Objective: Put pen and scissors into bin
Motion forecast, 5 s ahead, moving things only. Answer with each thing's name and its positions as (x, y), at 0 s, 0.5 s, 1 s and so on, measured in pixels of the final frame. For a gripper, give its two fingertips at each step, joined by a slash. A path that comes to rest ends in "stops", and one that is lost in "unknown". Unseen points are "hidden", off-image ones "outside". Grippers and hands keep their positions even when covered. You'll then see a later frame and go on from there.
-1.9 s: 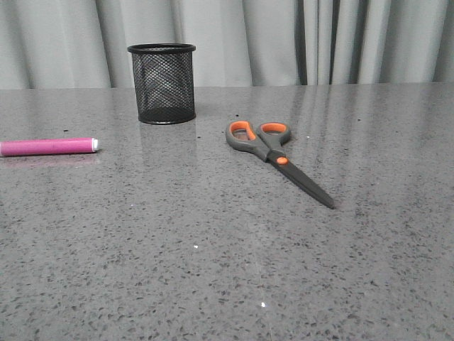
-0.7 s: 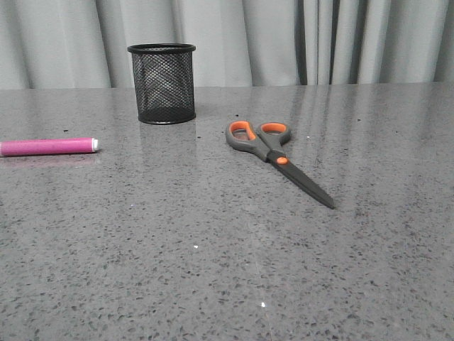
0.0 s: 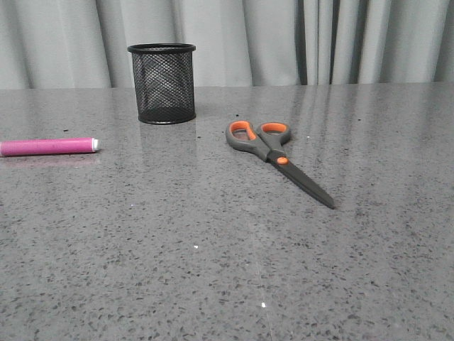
pink pen: (43, 147) (43, 147) (43, 147) (43, 147) (43, 147) (43, 147) (44, 145) (76, 60) (137, 7) (163, 0) (167, 0)
robot's left gripper: outside outside outside outside outside (42, 112)/(37, 127) (55, 134)/(52, 145) (84, 78)/(84, 79) outside outside outside

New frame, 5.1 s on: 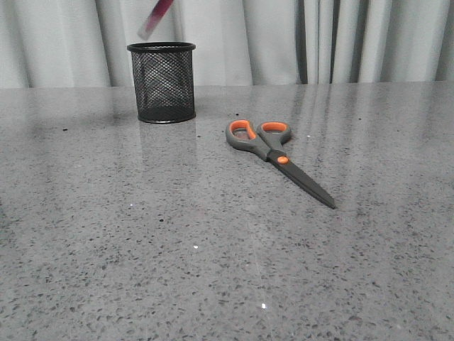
pink pen: (167, 0) (166, 60) (166, 72) stops
gray and orange scissors: (275, 154) (275, 154) (275, 154) (275, 154) (275, 154) (275, 154) (275, 148) (275, 142) (254, 75) (203, 0) (167, 0)
robot's right gripper: outside outside outside outside (323, 59)/(353, 61) (264, 124)/(296, 116) (259, 151)/(290, 140) (261, 150)/(276, 145) (240, 46)/(256, 45) outside outside

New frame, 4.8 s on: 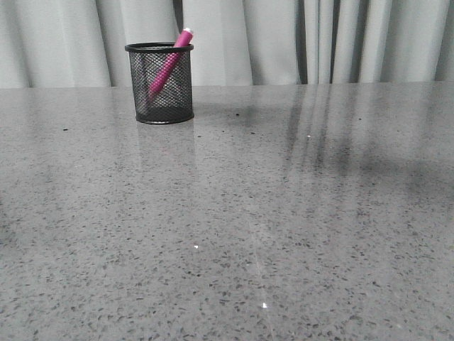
gray and orange scissors: (173, 0) (157, 0) (153, 14) (158, 48) (158, 50) (149, 51) stops
robot's right gripper: outside outside outside (153, 33)/(168, 32) (149, 32)/(173, 31) outside outside outside outside stops

